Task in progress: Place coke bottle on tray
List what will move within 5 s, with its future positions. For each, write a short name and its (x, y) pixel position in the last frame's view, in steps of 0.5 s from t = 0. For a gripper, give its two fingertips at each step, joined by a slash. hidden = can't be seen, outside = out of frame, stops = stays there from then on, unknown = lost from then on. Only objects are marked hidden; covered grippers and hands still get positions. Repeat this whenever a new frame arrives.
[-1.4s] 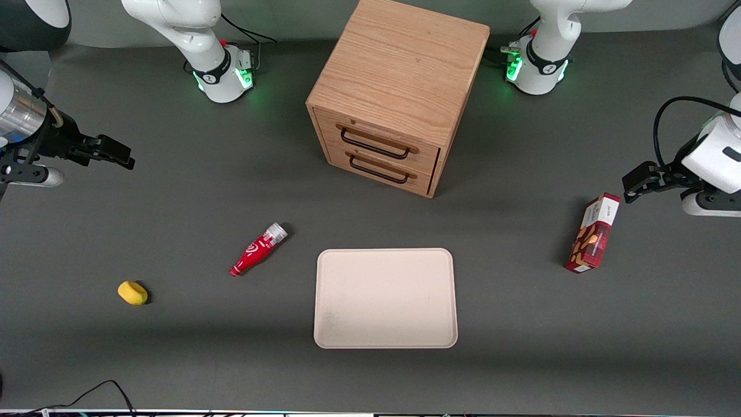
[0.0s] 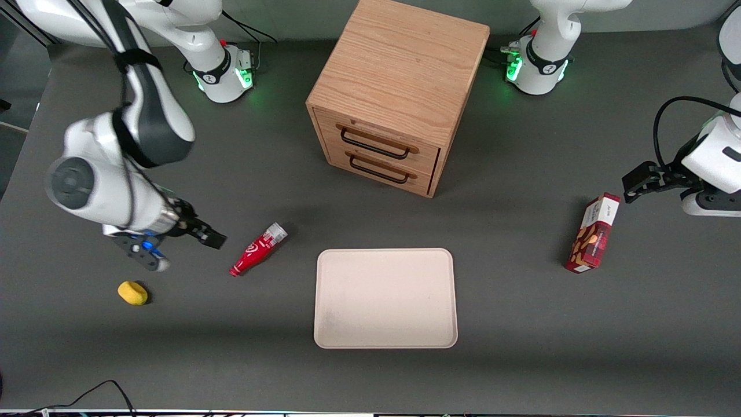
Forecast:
red coke bottle: (259, 248) (259, 248) (259, 248) (259, 248) (259, 250) (257, 268) (281, 284) (313, 289) (327, 290) stops
gripper: (198, 220)/(224, 240) (237, 233)/(257, 257) (251, 234)/(269, 257) (259, 238)/(272, 254) (260, 240)/(270, 253) (252, 254)/(264, 268) (270, 274)/(289, 280) (317, 281)/(335, 281) (318, 280)/(335, 279) (318, 283)/(336, 282) (311, 285)/(341, 283)

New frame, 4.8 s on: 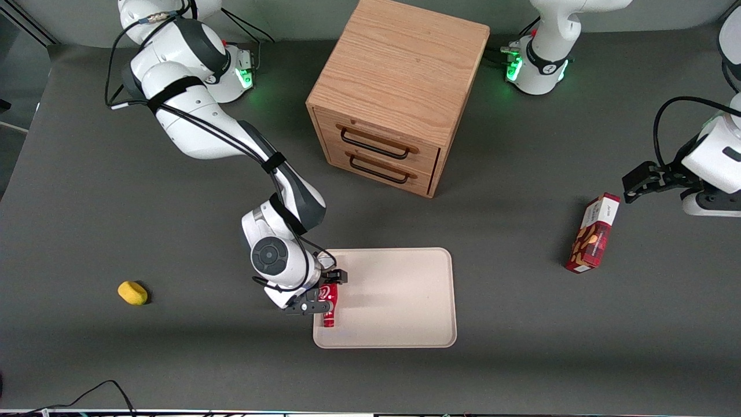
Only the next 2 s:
red coke bottle: (329, 290) (335, 290) (346, 289) (359, 288) (366, 287)
gripper: (312, 283)/(340, 282) (310, 287)/(342, 286) (312, 289)/(343, 287) (227, 289)/(263, 295) (134, 235)/(169, 246)

